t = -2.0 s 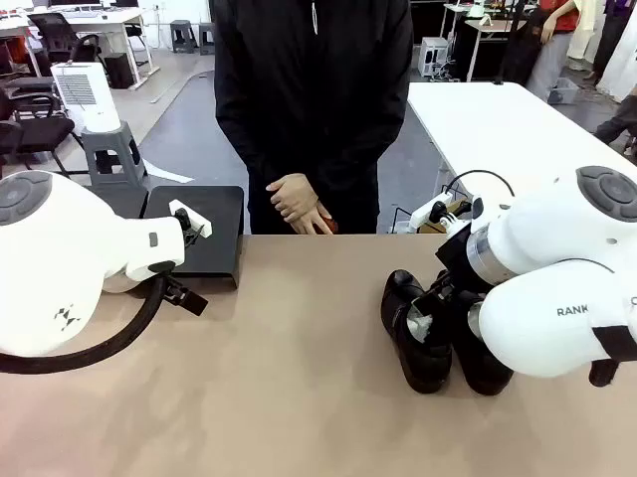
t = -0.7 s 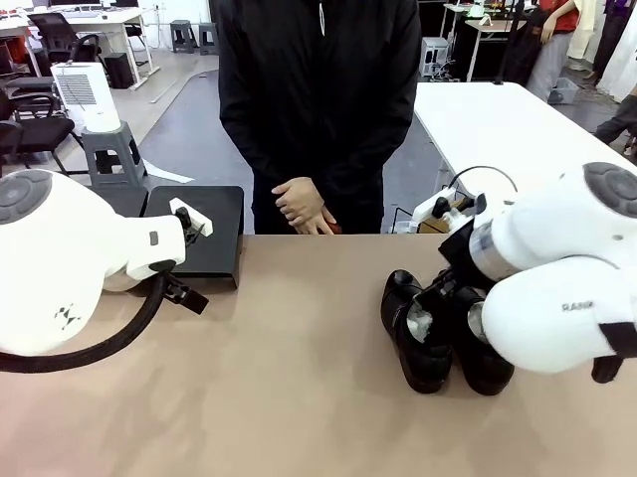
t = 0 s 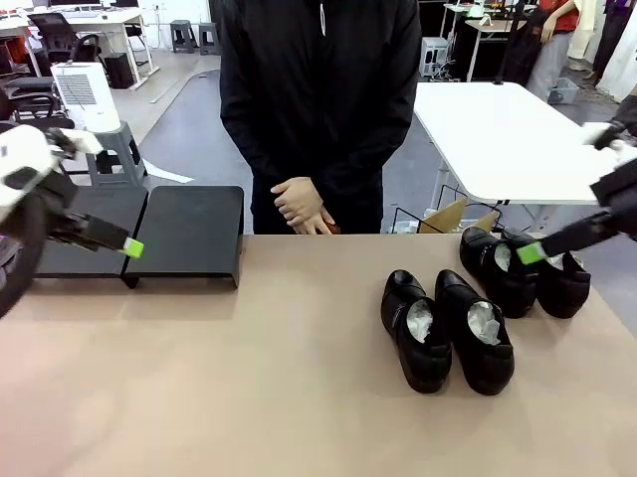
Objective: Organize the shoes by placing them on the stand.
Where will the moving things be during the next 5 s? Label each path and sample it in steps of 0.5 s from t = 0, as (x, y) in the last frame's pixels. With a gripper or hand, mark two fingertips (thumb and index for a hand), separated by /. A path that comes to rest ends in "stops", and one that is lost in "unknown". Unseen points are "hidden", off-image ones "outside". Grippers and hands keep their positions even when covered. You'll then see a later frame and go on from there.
black leather shoe: (416, 332) (416, 332) (416, 332) (417, 331) (412, 306) (382, 189) (368, 153) (356, 147) (343, 144) (345, 139) (348, 146)
red-brown shoe brush: (328, 229) (316, 228) (298, 223) (285, 220) (277, 220) (281, 225) hidden hidden (262, 180) (308, 110) (329, 122)
hand on the left: (334, 223)/(331, 236) (315, 219)/(318, 235) (302, 215)/(299, 234) (290, 213)/(284, 234) (282, 214)/(274, 234) (286, 221)/(277, 234) (254, 224)/(255, 235) (253, 205)/(254, 219) (262, 181)/(260, 199) (313, 94)/(306, 120) (339, 106)/(328, 129)
hand on the right: (271, 190)/(276, 204) (294, 194)/(296, 207) (353, 252)/(394, 268) (382, 292)/(440, 301) (382, 294)/(437, 287) (351, 191)/(388, 167) (349, 153)/(381, 157) (341, 144)/(368, 162) (330, 137)/(351, 164) (343, 124)/(341, 164) (360, 125)/(351, 170)
robot's left gripper: (138, 252)/(101, 244) (89, 231)/(60, 234) (97, 236)/(66, 241) stops
robot's right gripper: (555, 245)/(523, 255) (628, 261)/(607, 258) (627, 254)/(607, 249) (634, 259)/(612, 254) (633, 259)/(611, 254) (633, 259)/(611, 254) (634, 259)/(612, 254) outside/(607, 231) (608, 214)/(567, 230) (613, 207)/(572, 224) (568, 219)/(530, 233)

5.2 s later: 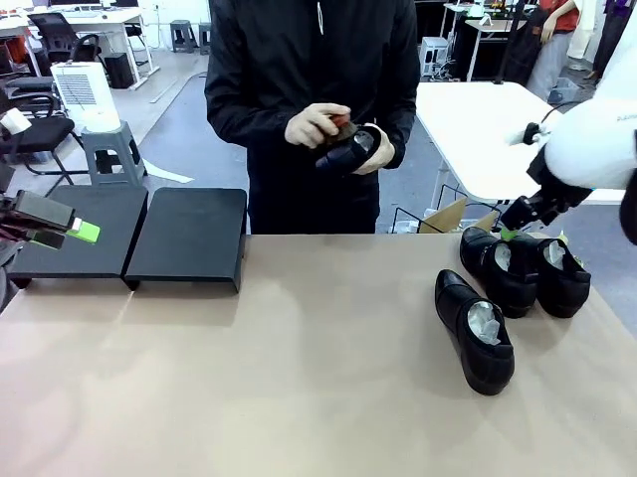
black leather shoe: (348, 149) (341, 154) (344, 148) (341, 137) (339, 135) (333, 145) (328, 160) (326, 169) (327, 176) (326, 176) (324, 168)
black leather shoe: (499, 272) (499, 272) (499, 272) (499, 272) (499, 272) (499, 272) (498, 272) (497, 270) (506, 244) (519, 211) (511, 224)
red-brown shoe brush: (337, 127) (331, 129) (338, 117) (327, 112) (318, 114) (314, 132) (319, 154) (319, 158) (320, 160) (320, 162) (314, 159)
hand on the left: (349, 110)/(336, 132) (342, 115)/(329, 136) (349, 103)/(337, 124) (336, 98)/(326, 120) (326, 103)/(318, 125) (325, 124)/(312, 144) (335, 148)/(315, 162) (335, 154)/(315, 166) (335, 155)/(315, 166) (335, 156)/(315, 168) (328, 153)/(311, 165)
hand on the right: (366, 125)/(355, 172) (358, 124)/(353, 173) (365, 122)/(352, 169) (374, 121)/(348, 155) (368, 123)/(349, 143) (358, 129)/(347, 147) (354, 138)/(351, 167) (349, 144)/(352, 177) (346, 149)/(354, 183) (342, 150)/(352, 183) (342, 145)/(347, 175)
robot's right gripper: (546, 223)/(508, 235) (562, 240)/(522, 248) (554, 257)/(523, 260) (542, 265)/(513, 267) (532, 271)/(503, 272) (531, 276)/(503, 276) (525, 277)/(514, 277) (522, 277)/(520, 277) (529, 252)/(527, 252) (555, 213)/(553, 213) (543, 230)/(540, 230)

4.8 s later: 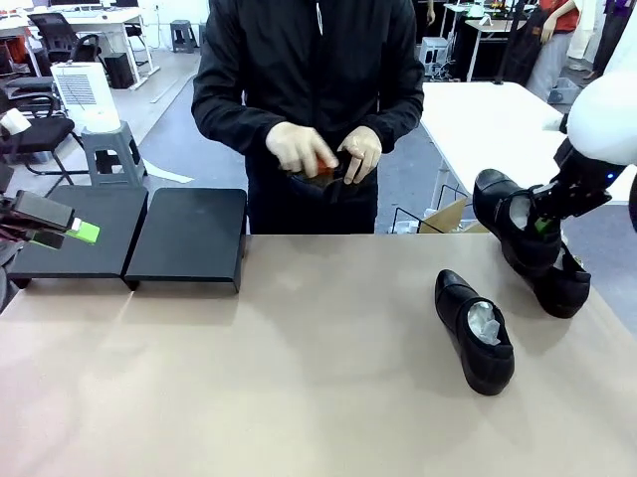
black leather shoe: (322, 176) (327, 156) (334, 140) (343, 140) (346, 150) (353, 148) (361, 138) (365, 144) (369, 150) (378, 152) (382, 154)
black leather shoe: (517, 219) (502, 233) (488, 246) (462, 263) (383, 319) (344, 370) (315, 390) stops
red-brown shoe brush: (317, 168) (308, 145) (303, 127) (319, 127) (328, 122) (336, 112) (338, 106) (343, 106) (348, 107) (344, 111) (337, 123)
hand on the left: (335, 164)/(314, 175) (316, 136)/(307, 151) (305, 113)/(305, 132) (323, 112)/(316, 136) (336, 109)/(326, 131) (349, 100)/(338, 120) (347, 91)/(337, 113) (354, 93)/(343, 114) (360, 94)/(348, 115) (355, 99)/(345, 120) (348, 111)/(336, 132)
hand on the right: (339, 149)/(346, 182) (347, 139)/(349, 164) (357, 129)/(349, 152) (367, 123)/(348, 163) (356, 121)/(362, 164) (351, 124)/(371, 162) (330, 143)/(374, 160) (330, 145)/(379, 159) (330, 148)/(384, 159) (335, 148)/(386, 168) (338, 157)/(384, 178)
robot's right gripper: (544, 229)/(542, 229) (540, 224)/(538, 224) (525, 257)/(522, 257) (496, 268)/(493, 268) (411, 343)/(408, 343) (371, 384)/(368, 384) (341, 408)/(338, 408) (345, 406)/(341, 406) (365, 396)/(335, 391) (397, 389)/(338, 380) (393, 388)/(335, 379)

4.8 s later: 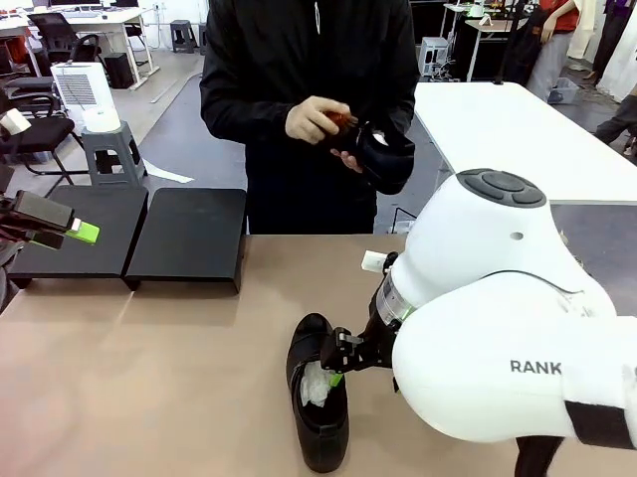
black leather shoe: (381, 154) (384, 153) (370, 148) (366, 148) (362, 148) (373, 147) (386, 151) (389, 152) (393, 145) (391, 138) (381, 135)
red-brown shoe brush: (339, 121) (332, 126) (341, 117) (346, 119) (351, 121) (348, 122) (342, 123) (346, 120) (353, 122) (353, 118) (351, 107)
hand on the left: (348, 109)/(337, 131) (346, 114)/(333, 134) (358, 103)/(344, 123) (366, 106)/(351, 124) (373, 108)/(357, 125) (370, 107)/(355, 125) (360, 108)/(347, 127) (364, 106)/(352, 124) (363, 114)/(355, 135) (358, 108)/(353, 130) (360, 91)/(353, 112)
hand on the right: (332, 151)/(383, 174) (346, 166)/(386, 184) (370, 120)/(354, 174) (371, 122)/(357, 175) (372, 123)/(359, 176) (372, 122)/(365, 175) (384, 126)/(373, 176) (386, 127)/(374, 176) (392, 122)/(367, 161) (393, 117)/(359, 150) (388, 115)/(354, 152)
robot's left gripper: (94, 237)/(62, 241) (94, 237)/(62, 241) (93, 237)/(62, 241) (142, 251)/(96, 259) (157, 262)/(107, 266) (270, 341)/(207, 342) (280, 364)/(216, 362) (312, 425)/(243, 424) (313, 405)/(248, 412) (337, 383)/(274, 393) (371, 368)/(308, 377)
robot's right gripper: (395, 388)/(336, 379) (393, 388)/(335, 379) (429, 332)/(369, 322) (505, 294)/(443, 278) (499, 296)/(437, 282) (499, 296)/(437, 282) (529, 287)/(466, 270) (557, 285)/(493, 265) stops

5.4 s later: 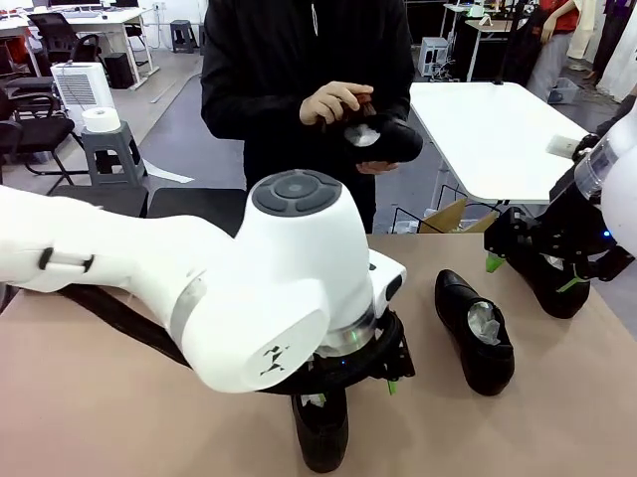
black leather shoe: (374, 140) (371, 141) (359, 140) (361, 139) (383, 138) (396, 138) (378, 135) (374, 161) (393, 239) (409, 309) (411, 332)
black leather shoe: (317, 393) (317, 393) (317, 393) (313, 381) (307, 362) (291, 340) (241, 303) (195, 259) (164, 222) (153, 212) (151, 205)
red-brown shoe brush: (354, 105) (359, 115) (361, 121) (342, 124) (313, 125) (289, 128) (283, 139) (295, 151) (314, 162) (306, 168) (301, 169)
hand on the left: (372, 89)/(357, 107) (378, 101)/(364, 120) (379, 107)/(363, 127) (357, 110)/(344, 129) (321, 112)/(317, 127) (292, 115)/(295, 128) (286, 126)/(290, 140) (297, 137)/(302, 154) (316, 149)/(318, 169) (308, 155)/(306, 176) (305, 157)/(301, 179)
hand on the right: (388, 117)/(359, 167) (389, 123)/(371, 170) (383, 125)/(363, 167) (381, 124)/(359, 163) (390, 121)/(368, 159) (392, 119)/(370, 155) (372, 116)/(349, 152) (373, 137)/(365, 168) (392, 209)/(421, 236) (396, 281)/(439, 306) (401, 301)/(441, 321)
robot's left gripper: (393, 387)/(329, 392) (394, 410)/(332, 411) (379, 418)/(335, 416) (353, 411)/(340, 410) (347, 409)/(344, 409) (315, 355)/(312, 355) (203, 293)/(200, 293) (221, 303)/(218, 302) (179, 244)/(176, 243) (160, 237)/(157, 236) (161, 230)/(158, 230)
robot's right gripper: (556, 285)/(492, 265) (556, 285)/(492, 265) (556, 285)/(492, 265) (556, 285)/(492, 265) (556, 285)/(492, 265) (556, 285)/(492, 265) (556, 285)/(492, 266) (558, 285)/(494, 265) (616, 288)/(552, 264) outside/(610, 287) outside/(612, 289)

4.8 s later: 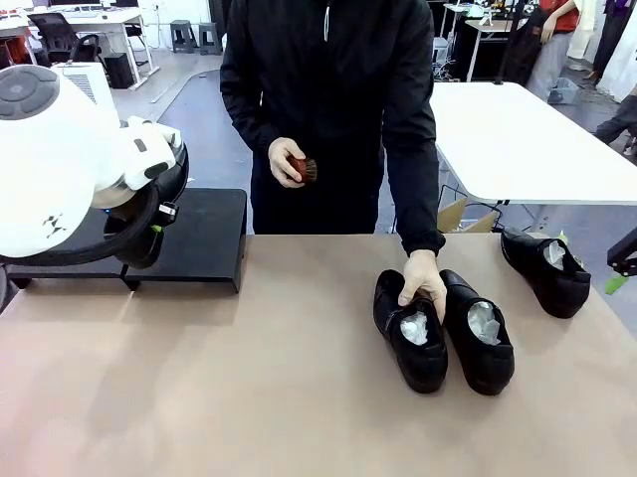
black leather shoe: (475, 332) (475, 332) (475, 332) (475, 332) (475, 332) (481, 330) (496, 324) (442, 205) (356, 145) (345, 141) (350, 139)
black leather shoe: (150, 202) (152, 209) (155, 215) (157, 219) (155, 218) (156, 216) (156, 214) (158, 212) (162, 216) stops
red-brown shoe brush: (301, 169) (302, 169) (290, 168) (277, 168) (283, 169) (313, 171) (315, 171) (327, 151) (322, 106) (283, 112) (284, 123)
hand on the left: (304, 157)/(300, 179) (306, 157)/(302, 179) (293, 156)/(293, 177) (279, 155)/(282, 175) (285, 156)/(287, 176) (315, 157)/(317, 178) (317, 157)/(317, 178) (330, 136)/(329, 156) (325, 88)/(320, 114) (282, 99)/(284, 120) (283, 108)/(289, 120)
hand on the right: (402, 303)/(440, 321) (400, 299)/(442, 321) (378, 263)/(404, 273) (361, 227)/(369, 224) (391, 228)/(409, 228) (434, 257)/(480, 269) (446, 275)/(490, 282) (418, 173)/(439, 193) (374, 128)/(363, 174) (322, 137)/(356, 167) (320, 136)/(356, 165)
robot's left gripper: (159, 226)/(157, 225) (162, 234)/(159, 233) (171, 238)/(169, 237) (167, 238)/(165, 237) (167, 234)/(165, 233) (168, 234)/(166, 234) (167, 232)/(164, 231) (168, 226)/(165, 225) (173, 231)/(171, 230) (182, 230)/(160, 225) (184, 220)/(147, 212)

